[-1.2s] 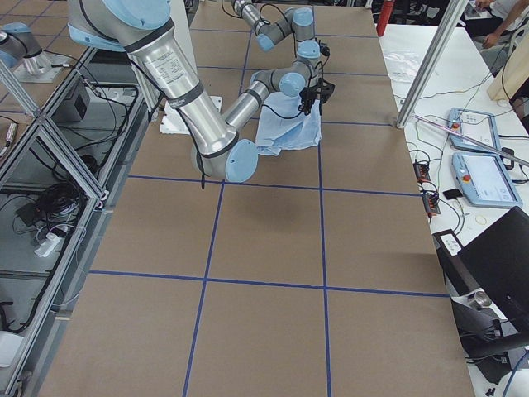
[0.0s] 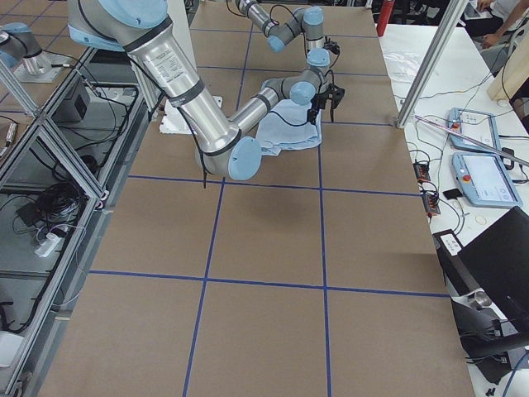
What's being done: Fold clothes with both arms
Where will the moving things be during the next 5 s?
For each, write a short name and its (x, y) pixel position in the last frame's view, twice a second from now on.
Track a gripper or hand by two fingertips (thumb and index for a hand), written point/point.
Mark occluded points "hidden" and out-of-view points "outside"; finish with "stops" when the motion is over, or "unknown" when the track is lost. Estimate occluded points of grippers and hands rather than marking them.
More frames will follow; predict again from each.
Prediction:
human hand: (484, 44)/(482, 49) (484, 44)/(482, 49) (484, 44)/(482, 49) (484, 43)/(483, 48) (483, 43)/(484, 48) (483, 43)/(484, 48) (483, 43)/(484, 48) (483, 43)/(484, 48) (483, 43)/(484, 48) (481, 41)/(482, 46) (474, 33)/(473, 39)
robot's left gripper: (315, 83)/(321, 89) (320, 52)/(322, 59) (327, 18)/(325, 27) outside/(314, 5) outside/(309, 3) outside/(300, 6) outside/(292, 3) outside stops
robot's right gripper: (322, 110)/(313, 124) (332, 130)/(328, 147) (340, 175)/(344, 194) (323, 221)/(331, 245) (311, 242)/(319, 268) (308, 247)/(314, 274) (309, 238)/(310, 265) (300, 243)/(296, 271) (294, 251)/(289, 281) stops

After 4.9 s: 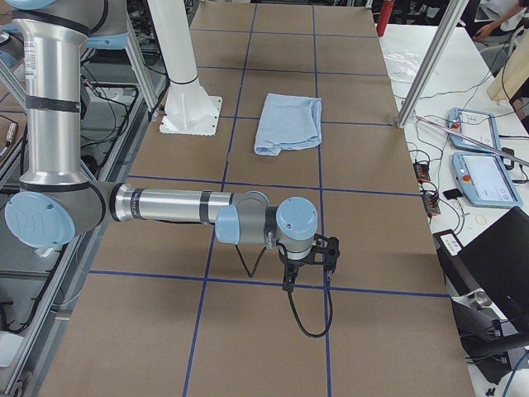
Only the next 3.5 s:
human hand: (475, 35)/(474, 41) (468, 21)/(466, 26) (466, 16)/(463, 21) stops

